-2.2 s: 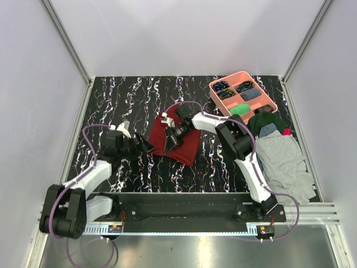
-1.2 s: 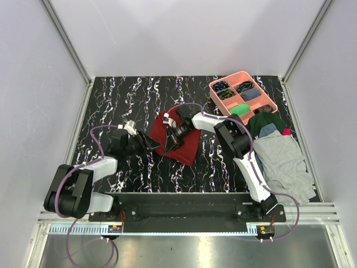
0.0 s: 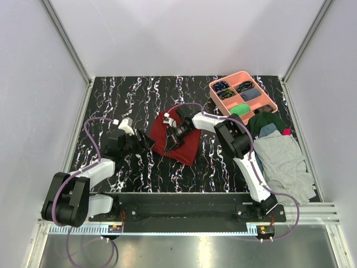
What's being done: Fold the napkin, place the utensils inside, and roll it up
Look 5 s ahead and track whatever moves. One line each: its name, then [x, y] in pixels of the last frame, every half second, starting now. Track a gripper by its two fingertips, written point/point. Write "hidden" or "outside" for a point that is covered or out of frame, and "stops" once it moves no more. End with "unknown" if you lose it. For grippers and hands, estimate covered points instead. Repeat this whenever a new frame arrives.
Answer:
dark red cloth napkin: [176, 137] [176, 137] [176, 137] [176, 137] [175, 137] [175, 137] [173, 137] [173, 138] [173, 143] stops
left gripper: [149, 150]/[155, 142] [148, 152]/[153, 146] [150, 150]/[155, 143] [149, 148]/[154, 143] [149, 147]/[152, 143] [147, 146]/[151, 143] [146, 147]/[150, 145] stops
right gripper: [165, 153]/[168, 152] [165, 153]/[168, 152] [165, 153]/[168, 152] [164, 153]/[168, 152] [163, 154]/[169, 155] [160, 156]/[174, 165] [163, 160]/[178, 168] [166, 161]/[178, 167] [167, 161]/[175, 166] [170, 168]/[174, 167] [168, 164]/[175, 162]

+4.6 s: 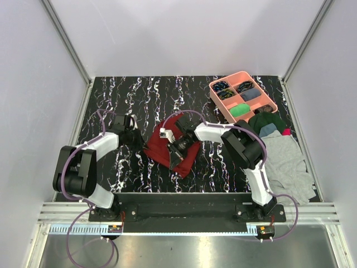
left gripper: [144, 150]/[148, 147] [144, 149]/[147, 146] [144, 149]/[147, 146] [144, 149]/[147, 146] [144, 148]/[147, 146] [143, 147]/[147, 145] [143, 147]/[147, 145] [143, 151]/[149, 147] [142, 156]/[151, 150] [142, 158]/[153, 152] [145, 159]/[152, 156]
right gripper: [170, 169]/[173, 167] [168, 164]/[175, 162] [167, 164]/[177, 166] [166, 166]/[179, 174] [164, 164]/[180, 175] [157, 156]/[172, 165] [155, 157]/[168, 165] [159, 159]/[168, 164] [162, 164]/[168, 165] [164, 167]/[168, 166] [165, 167]/[169, 165]

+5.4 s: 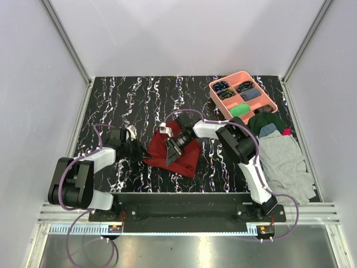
right gripper: [166, 165]/[170, 164] [162, 169]/[170, 170] [158, 172]/[171, 176] [158, 170]/[171, 175] [162, 167]/[170, 169] [163, 168]/[169, 167] [163, 170]/[168, 167] [162, 170]/[169, 167] [167, 165]/[178, 164] [169, 165]/[181, 170] [172, 167]/[185, 176]

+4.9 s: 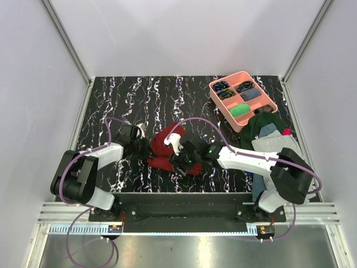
right gripper: [172, 167]/[185, 175] [172, 167]/[185, 176] [167, 170]/[182, 178] [162, 172]/[180, 179] [161, 169]/[177, 176] [165, 168]/[176, 172] [169, 170]/[176, 170] [168, 171]/[175, 168] [173, 170]/[181, 168] [178, 168]/[187, 168] [182, 168]/[192, 168]

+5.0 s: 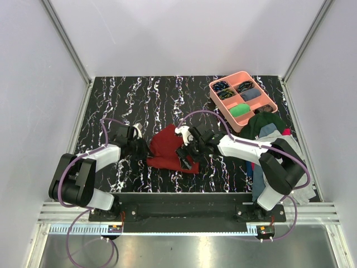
dark red cloth napkin: [173, 152] [173, 152] [174, 152] [174, 152] [175, 152] [175, 152] [175, 152] [174, 155] [172, 158] stops
left gripper: [149, 158]/[153, 156] [149, 158]/[153, 156] [150, 157]/[154, 156] [150, 156]/[154, 155] [150, 155]/[154, 154] [150, 155]/[154, 154] [150, 155]/[154, 154] [147, 158]/[153, 154] [143, 161]/[153, 155] stops
right gripper: [182, 167]/[191, 168] [185, 168]/[194, 169] [185, 167]/[193, 167] [169, 168]/[182, 172] [158, 169]/[173, 177] [159, 167]/[174, 175] [162, 163]/[176, 170] [163, 167]/[173, 170] [165, 171]/[170, 170] stops

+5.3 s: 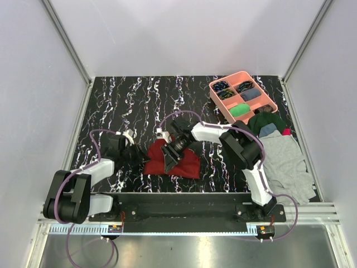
left gripper: [145, 162]/[150, 159] [145, 160]/[150, 158] [145, 159]/[149, 157] [145, 157]/[149, 155] [144, 155]/[153, 150] [145, 160]/[156, 155] [147, 161]/[157, 157] [149, 161]/[155, 159] [150, 159]/[154, 157] stops
right gripper: [165, 172]/[171, 169] [166, 165]/[177, 164] [164, 164]/[177, 167] [162, 164]/[176, 170] [167, 168]/[173, 168] [166, 175]/[169, 173] [166, 173]/[170, 171] [165, 170]/[173, 168] [160, 171]/[175, 178] [159, 175]/[174, 181] [159, 174]/[173, 179]

